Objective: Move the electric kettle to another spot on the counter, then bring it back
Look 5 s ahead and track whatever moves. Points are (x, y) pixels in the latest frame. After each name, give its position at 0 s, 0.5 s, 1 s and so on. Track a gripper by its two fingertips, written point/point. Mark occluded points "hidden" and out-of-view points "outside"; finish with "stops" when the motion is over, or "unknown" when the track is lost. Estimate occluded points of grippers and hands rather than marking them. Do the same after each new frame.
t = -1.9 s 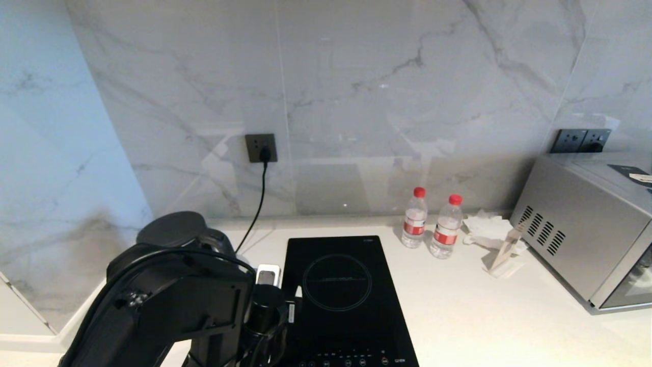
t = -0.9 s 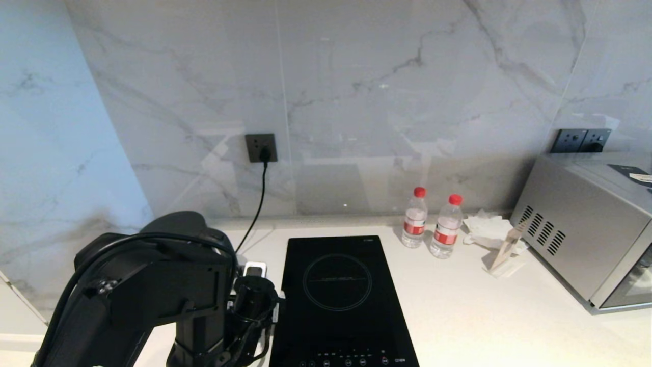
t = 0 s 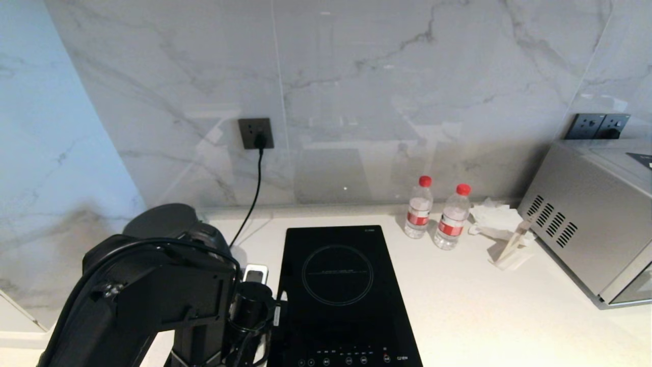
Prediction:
robot's left gripper: (240, 289)/(283, 292) (238, 279)/(281, 280) (224, 281)/(267, 278) (220, 282)/(262, 282) (221, 283)/(263, 284) (239, 284)/(282, 286) (234, 299)/(277, 309) (236, 297)/(279, 306) (245, 303)/(289, 298) (245, 291)/(287, 283) (237, 293)/(278, 285)

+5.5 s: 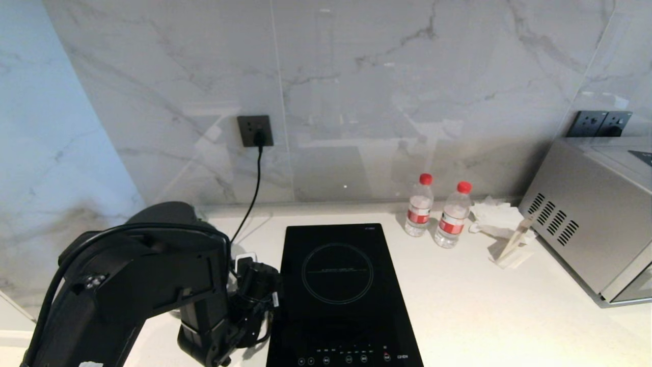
robot's left gripper: (236, 290)/(278, 281) (231, 287)/(272, 277) (230, 282)/(272, 272) (228, 275)/(271, 265) (225, 285)/(268, 276) (221, 284)/(264, 277) (217, 283)/(260, 275) (216, 279)/(259, 271) (214, 275)/(257, 267) (213, 290)/(257, 283) (214, 284)/(257, 276)

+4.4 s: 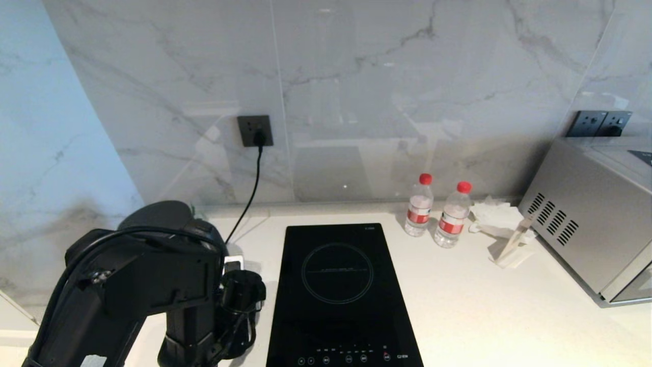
robot's left gripper: (212, 287)/(256, 280) (213, 286)/(257, 279) (215, 280)/(259, 272) (216, 275)/(260, 266) (211, 287)/(256, 282) (214, 283)/(258, 280) (211, 280)/(254, 277) (214, 280)/(257, 276) (218, 279)/(261, 275) (222, 275)/(264, 271) (215, 275)/(257, 268)

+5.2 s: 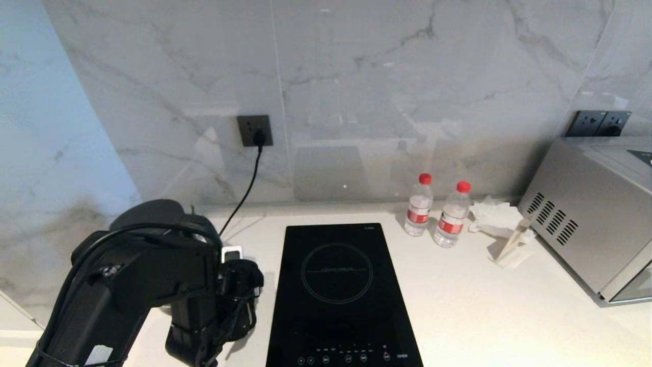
robot's left gripper: (209, 276)/(252, 268) (208, 274)/(250, 266) (208, 270)/(250, 260) (199, 302)/(246, 293) (205, 313)/(252, 306) (237, 285)/(281, 282) (225, 275)/(267, 272) (221, 284)/(263, 283) (221, 278)/(262, 276) (216, 292)/(259, 283) (226, 284)/(268, 276)

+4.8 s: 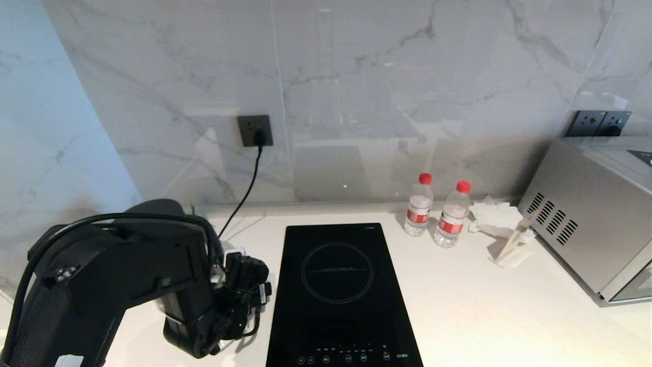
robot's left gripper: (222, 288)/(264, 279) (224, 283)/(266, 274) (223, 277)/(264, 268) (220, 278)/(261, 268) (213, 277)/(254, 266) (212, 284)/(254, 274) (228, 300)/(275, 295) (206, 266)/(253, 256) (191, 256)/(238, 244) (195, 238)/(241, 225) (197, 227)/(241, 215)

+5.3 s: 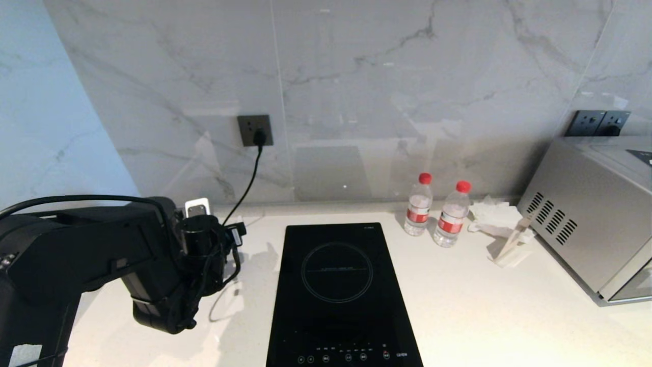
black electric kettle: (168, 255) (171, 254) (172, 254) (167, 247) (151, 258) (124, 278) (100, 293) (92, 296) (90, 296) stops
robot's left gripper: (193, 228)/(236, 215) (206, 218)/(219, 214) (207, 214)/(217, 211) (206, 203)/(216, 201) (198, 210)/(209, 208) (179, 231)/(192, 228) (157, 233)/(170, 229) (149, 237)/(163, 232) (148, 233)/(162, 229) stops

